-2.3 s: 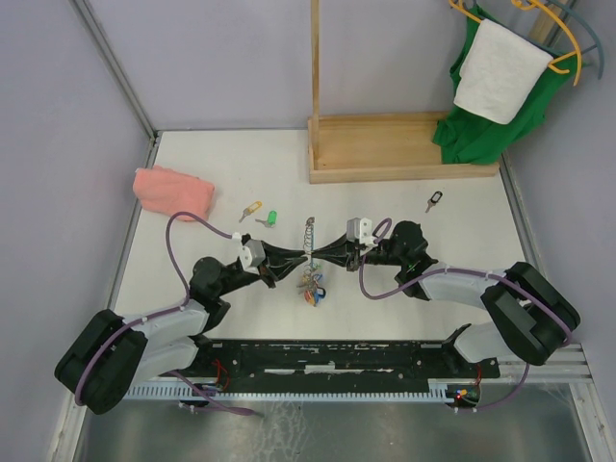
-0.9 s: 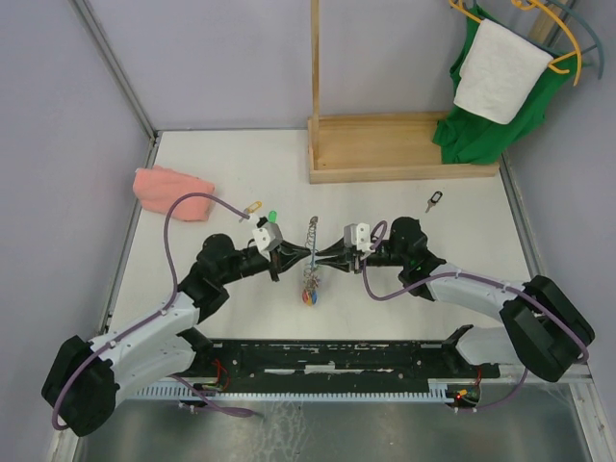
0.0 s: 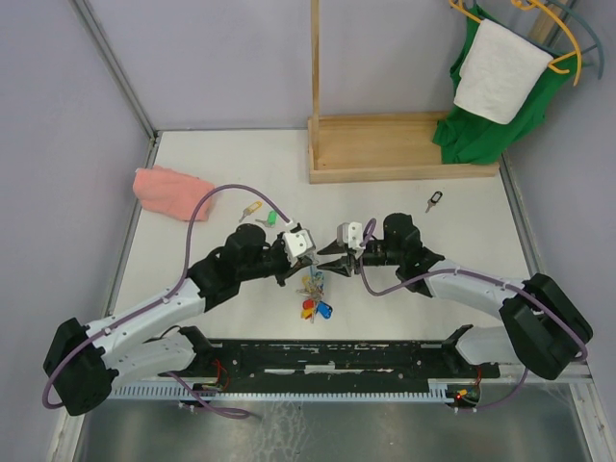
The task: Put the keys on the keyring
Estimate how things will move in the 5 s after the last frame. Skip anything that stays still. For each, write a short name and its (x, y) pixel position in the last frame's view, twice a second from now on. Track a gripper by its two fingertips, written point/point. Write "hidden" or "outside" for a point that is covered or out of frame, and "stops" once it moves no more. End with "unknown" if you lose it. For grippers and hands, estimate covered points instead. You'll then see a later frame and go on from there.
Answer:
robot's left gripper: (312, 262)/(312, 262) (313, 262)/(313, 262) (311, 255)/(313, 259) (309, 261)/(311, 267) (314, 260)/(316, 266) (316, 261)/(317, 267) (318, 261)/(318, 263) (319, 262)/(320, 265) (318, 265)/(318, 265) (309, 257)/(309, 257) (301, 250)/(301, 250)
robot's right gripper: (317, 266)/(317, 254) (315, 261)/(314, 258) (316, 261)/(316, 261) (318, 259)/(318, 259) (320, 259)/(320, 259) (320, 259)/(320, 259) (319, 261)/(319, 261) (319, 262)/(319, 262) (319, 263)/(319, 255) (327, 241)/(344, 215) (368, 215)/(398, 207)

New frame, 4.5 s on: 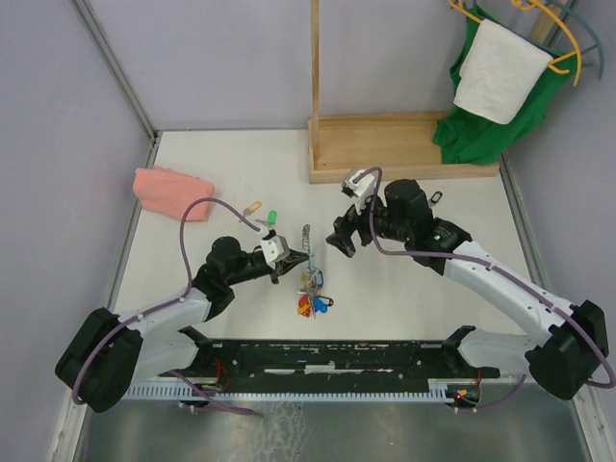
key with black tag: (434, 201) (434, 201) (434, 201) (434, 201) (431, 205) (411, 231) (384, 254) (384, 254) (385, 255) (384, 258) (373, 268)
robot's left gripper: (309, 256)/(309, 256) (301, 249)/(301, 249) stops
robot's right gripper: (329, 238)/(348, 212) (372, 213)/(402, 206) (424, 200)/(445, 206) (434, 192)/(446, 197) (434, 198)/(439, 200) (402, 229)/(406, 230) (383, 244)/(394, 243) (388, 253)/(397, 255) (389, 247)/(392, 248) (394, 243)/(394, 243) (378, 261)/(378, 261)

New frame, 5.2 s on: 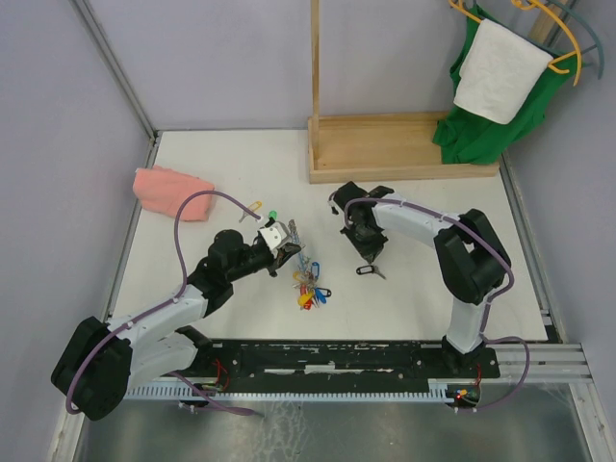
key with black tag: (370, 271) (370, 271) (370, 271) (370, 271) (372, 272) (376, 276) (378, 276) (379, 276) hidden (388, 274) (373, 268)
robot's right gripper: (371, 260)/(371, 260) (369, 261)/(376, 257) (373, 269)/(377, 267) (372, 262)/(373, 262) (374, 264)/(374, 264) (373, 265)/(375, 265) (369, 265)/(373, 263) (369, 269)/(372, 268) (372, 258)/(372, 258) (387, 267)/(387, 267) (365, 256)/(366, 254)

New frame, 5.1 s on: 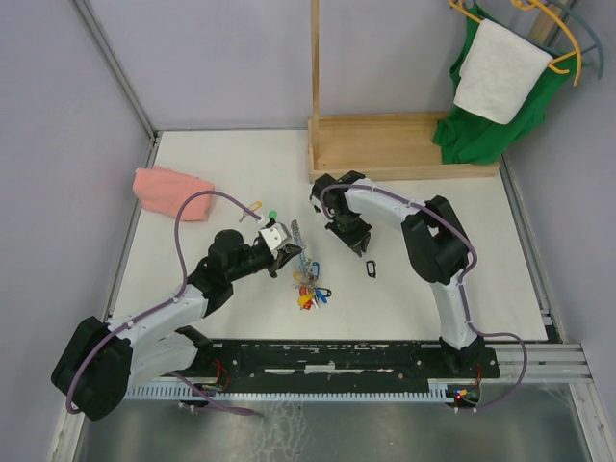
key with black tag: (371, 267) (371, 267) (371, 267) (370, 267) (368, 266) (361, 258) (358, 259) stops
robot's right gripper: (361, 254)/(364, 251) (364, 264)/(376, 256) (367, 263)/(374, 260) (366, 259)/(368, 258) (368, 258)/(368, 258) (363, 253)/(363, 253) (357, 250)/(360, 248) (358, 257)/(366, 253) (357, 250)/(362, 249) stops

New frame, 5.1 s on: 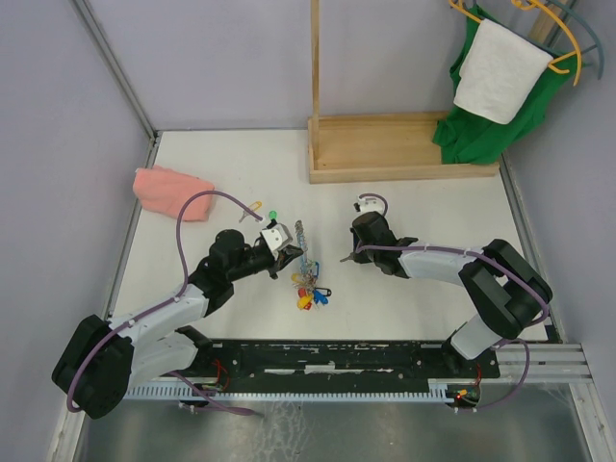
key with black tag: (355, 258) (355, 258) (353, 254) (349, 246) (337, 253) (327, 258) hidden hidden hidden hidden hidden
robot's right gripper: (356, 250)/(359, 249) (357, 249)/(358, 249) (356, 249)/(356, 249) (351, 239)/(351, 239) (335, 250)/(335, 250) (322, 253)/(322, 253) (317, 257)/(317, 257) stops

